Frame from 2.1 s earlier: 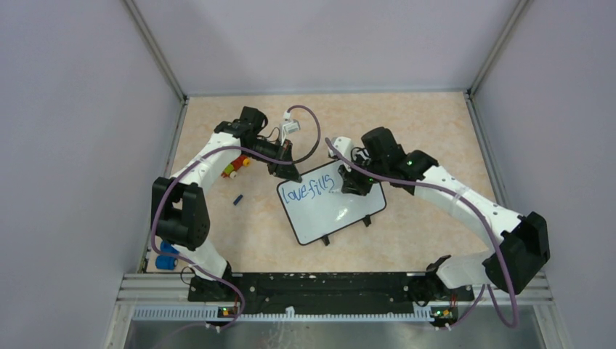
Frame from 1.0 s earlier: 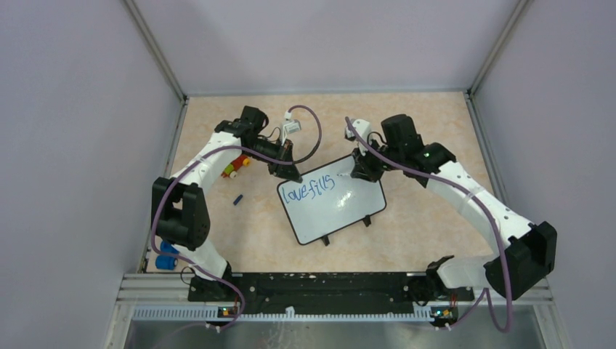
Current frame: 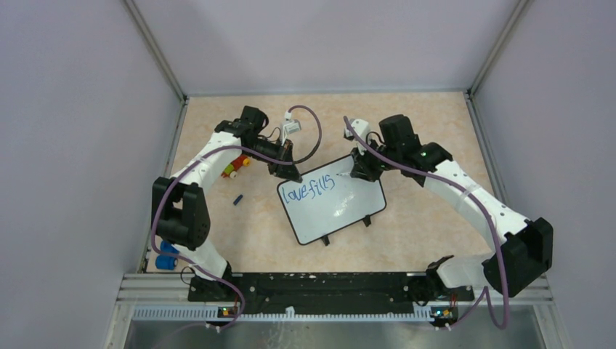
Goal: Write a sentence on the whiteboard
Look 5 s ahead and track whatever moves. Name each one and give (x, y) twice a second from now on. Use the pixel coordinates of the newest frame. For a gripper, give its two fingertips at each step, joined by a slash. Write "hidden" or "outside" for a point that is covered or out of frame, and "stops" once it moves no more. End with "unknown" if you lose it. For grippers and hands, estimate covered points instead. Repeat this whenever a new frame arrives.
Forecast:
white marker pen: (352, 175) (354, 180) (355, 171) (355, 173) (356, 185) (352, 189) (355, 183) (360, 175) (359, 175) (360, 182) (363, 181)
robot's right gripper: (352, 172)/(353, 171) (354, 177)/(355, 176) (356, 168)/(356, 167) (356, 169)/(356, 168) (358, 182)/(359, 181) (351, 188)/(352, 186) (358, 176)/(359, 175) (360, 172)/(361, 170) (359, 172)/(360, 171) (359, 179)/(360, 178) (364, 179)/(364, 178)

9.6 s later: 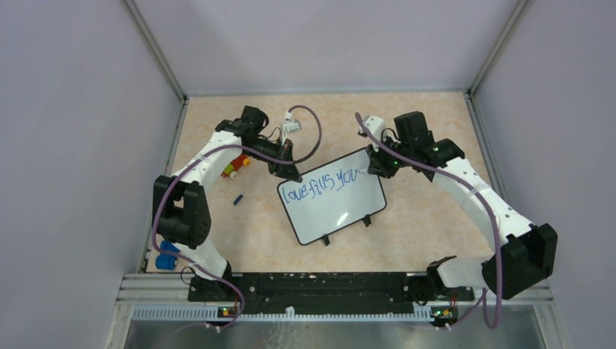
white marker pen: (370, 173) (371, 173) (372, 172) (372, 171) (374, 172) (374, 179) (377, 172) (375, 168) (361, 180) (343, 198) (331, 204)
robot's right gripper: (370, 169)/(371, 168) (372, 175)/(373, 174) (372, 168)/(373, 167) (372, 167)/(373, 166) (375, 170)/(376, 169) (375, 176)/(376, 175) (376, 167)/(377, 166) (375, 165)/(376, 164) (359, 175)/(360, 174) (340, 200)/(341, 198) (328, 205)/(328, 204)

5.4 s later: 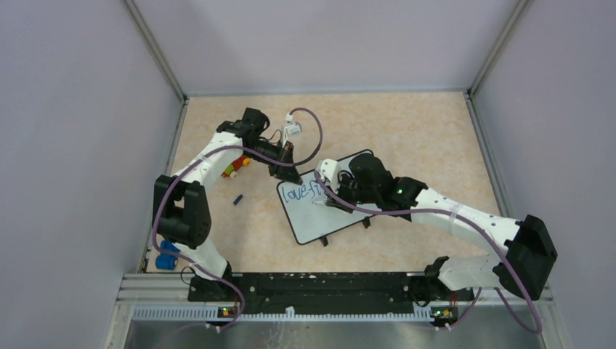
white marker pen: (327, 204) (328, 211) (330, 218) (332, 221) (331, 215) (333, 214) (337, 217) (339, 216) (340, 213) stops
robot's right gripper: (326, 202)/(327, 200) (325, 204)/(326, 203) (329, 216)/(329, 214) (332, 220)/(332, 219) (330, 212)/(330, 211) (332, 208)/(333, 206) (337, 216)/(338, 215) (338, 213)/(338, 212) (339, 211)/(340, 209) (343, 206)/(344, 205) (339, 205)/(339, 204)

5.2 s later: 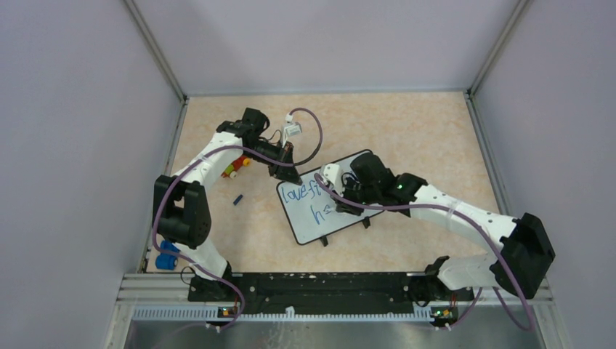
white marker pen: (338, 210) (341, 213) (346, 212) (349, 207) (345, 208) (346, 214) (350, 211) (349, 203) (351, 211) (356, 211) (354, 205)
robot's right gripper: (337, 208)/(337, 206) (342, 214)/(343, 213) (347, 209)/(347, 208) (349, 204)/(350, 203) (344, 204)/(345, 202) (346, 212)/(347, 210) (351, 209)/(351, 208) (349, 200)/(349, 198) (351, 208)/(352, 207) (356, 210)/(356, 208) (353, 200)/(354, 199)

